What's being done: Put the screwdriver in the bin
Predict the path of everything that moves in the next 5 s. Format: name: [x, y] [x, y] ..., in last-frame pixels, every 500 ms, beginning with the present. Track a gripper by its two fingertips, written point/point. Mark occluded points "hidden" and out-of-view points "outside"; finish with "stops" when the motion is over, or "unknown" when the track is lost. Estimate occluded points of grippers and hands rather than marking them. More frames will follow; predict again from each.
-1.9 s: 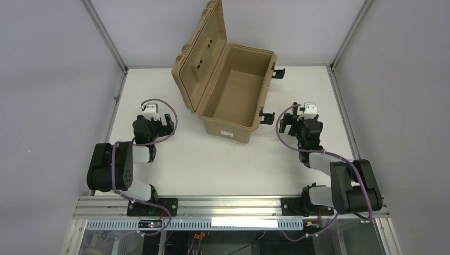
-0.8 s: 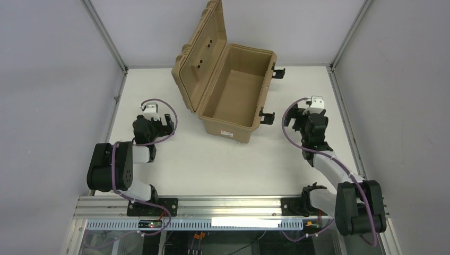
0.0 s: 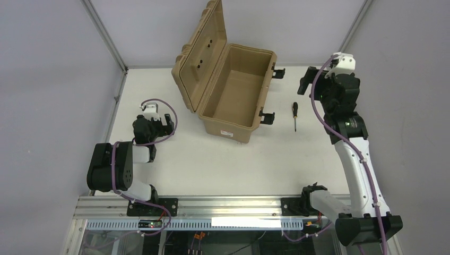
black and yellow screwdriver: [295, 116] [295, 116] [295, 116] [295, 116] [295, 116] [295, 116] [293, 116] [297, 111] [309, 83] [310, 72] [288, 74]
right gripper: [300, 94]/[313, 99] [308, 75]/[322, 80] [304, 71]/[319, 74] [295, 76]/[308, 77] [286, 97]/[297, 98] [288, 106]/[296, 106] [291, 111]/[296, 112] [295, 107]/[299, 108] [307, 78]/[312, 78] [309, 66]/[314, 66] [287, 68]/[293, 68]

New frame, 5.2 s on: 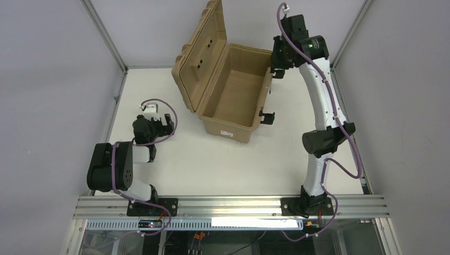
black and yellow screwdriver: [272, 75] [249, 76] [241, 86] [240, 99] [237, 107] [232, 110] stops
right gripper: [271, 68]/[276, 69] [247, 69]/[253, 70] [238, 80]/[244, 81] [236, 93]/[242, 94] [232, 98]/[240, 99] [227, 97]/[237, 98] [227, 88]/[238, 90] [227, 76]/[240, 77] [235, 67]/[248, 68] [261, 62]/[275, 62] [291, 62]/[306, 64]

